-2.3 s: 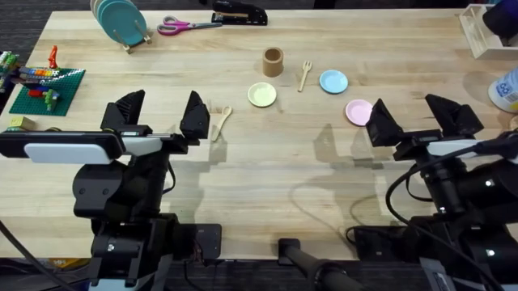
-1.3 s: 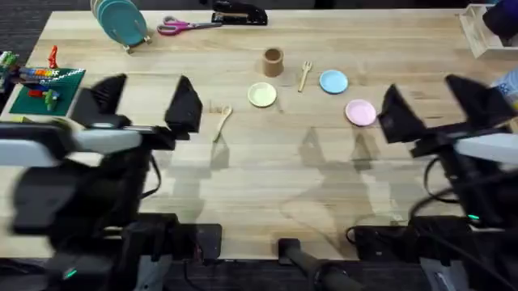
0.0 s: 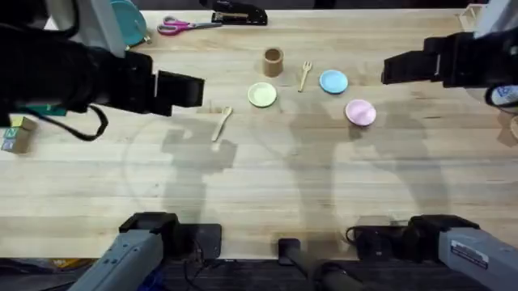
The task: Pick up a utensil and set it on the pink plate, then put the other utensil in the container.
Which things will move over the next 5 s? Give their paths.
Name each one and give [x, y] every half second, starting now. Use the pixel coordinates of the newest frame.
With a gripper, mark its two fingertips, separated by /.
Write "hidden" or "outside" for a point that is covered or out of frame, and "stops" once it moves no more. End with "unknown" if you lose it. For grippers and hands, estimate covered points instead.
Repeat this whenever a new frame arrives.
wooden spoon: [222, 123] [222, 123] [222, 123] [222, 123] [222, 123] [222, 123] [222, 123] [236, 110] [258, 88] [276, 71] hidden
robot's left gripper: [140, 81]/[190, 90] [151, 81]/[199, 90] [176, 89]/[218, 101] [193, 90]/[229, 102] [200, 100]/[233, 110] [206, 112]/[236, 122] [219, 115]/[231, 120] [228, 119]/[228, 119] [224, 113]/[224, 113] [299, 61]/[299, 61] [346, 89]/[346, 89]
robot's right gripper: [387, 76]/[432, 76] [385, 76]/[430, 76] [385, 78]/[430, 75] [385, 78]/[430, 74] [385, 78]/[430, 74] [385, 78]/[430, 74] [385, 78]/[430, 74] [385, 78]/[430, 74] [406, 55]/[459, 47] [404, 67]/[456, 58] [404, 67]/[456, 57]

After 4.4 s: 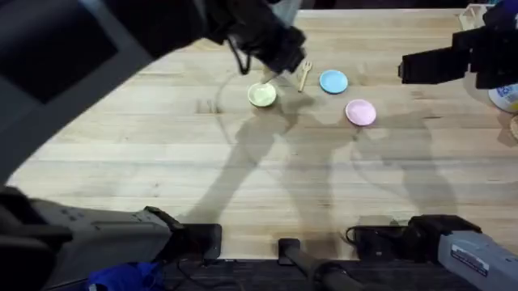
wooden spoon: [276, 71] hidden hidden hidden [355, 112] stops
robot's left gripper: [288, 60]/[288, 60] [336, 87]/[336, 87] [363, 104]/[363, 104] [368, 104]/[369, 104] [367, 106]/[367, 106] [364, 106]/[364, 106] [350, 97]/[380, 115] [343, 95]/[373, 112] [306, 53]/[341, 66] [257, 24]/[299, 42] [188, 48]/[231, 63]
robot's right gripper: [404, 67]/[456, 58] [404, 67]/[456, 57] [404, 67]/[456, 57] [404, 67]/[456, 57] [404, 68]/[456, 57] [404, 68]/[456, 57] [404, 68]/[456, 57] [404, 68]/[456, 57] [405, 64]/[457, 52] [406, 56]/[459, 45] [406, 56]/[459, 45]

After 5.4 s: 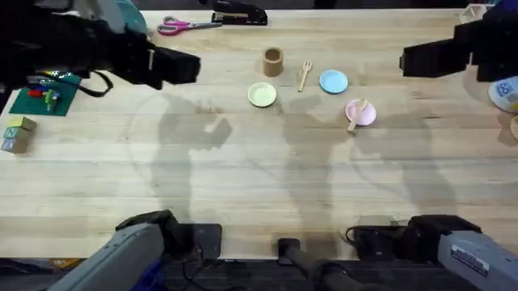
robot's left gripper: [156, 46]/[196, 63] [164, 46]/[195, 64] [165, 45]/[196, 63] [165, 45]/[196, 63] [165, 45]/[196, 63] [165, 45]/[196, 63] [167, 49]/[197, 66] stops
robot's right gripper: [405, 58]/[459, 46] [404, 59]/[457, 51] [349, 54]/[398, 49] [311, 42]/[355, 42] [293, 48]/[332, 55] [287, 55]/[321, 66] [285, 61]/[316, 72] [285, 63]/[315, 74] [285, 67]/[315, 78] [285, 68]/[315, 78] [292, 70]/[310, 76]

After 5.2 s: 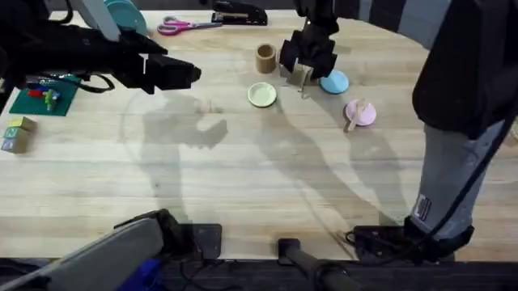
wooden fork: [305, 75] [305, 75] [305, 75] [304, 74] [292, 34] [282, 2] hidden hidden hidden hidden [266, 8]
robot's right gripper: [294, 69]/[312, 75] [301, 71]/[310, 74] [307, 71]/[307, 72] [307, 69]/[307, 69] [305, 26]/[305, 26] outside outside outside outside outside outside

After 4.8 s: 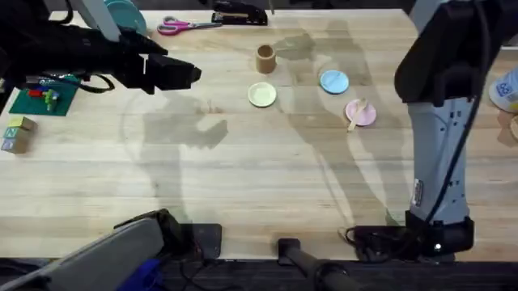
wooden fork: [270, 2] [265, 18] [264, 25] [263, 27] [262, 24] [263, 9] [262, 18] [260, 21] [257, 20] [257, 33] [257, 45]
robot's right gripper: outside [267, 13]/[267, 13] [265, 23]/[265, 23] [264, 21]/[264, 21] [262, 24]/[262, 24] outside [263, 13]/[263, 13] [262, 17]/[262, 17] [260, 19]/[260, 19] [258, 40]/[258, 40] [259, 53]/[259, 53]

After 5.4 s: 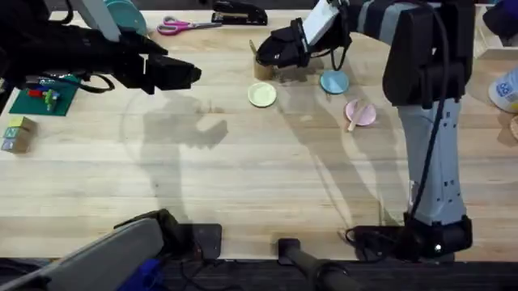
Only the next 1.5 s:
robot's right gripper: [259, 55]/[259, 55] [265, 75]/[256, 45] [275, 23]/outside [297, 11]/outside

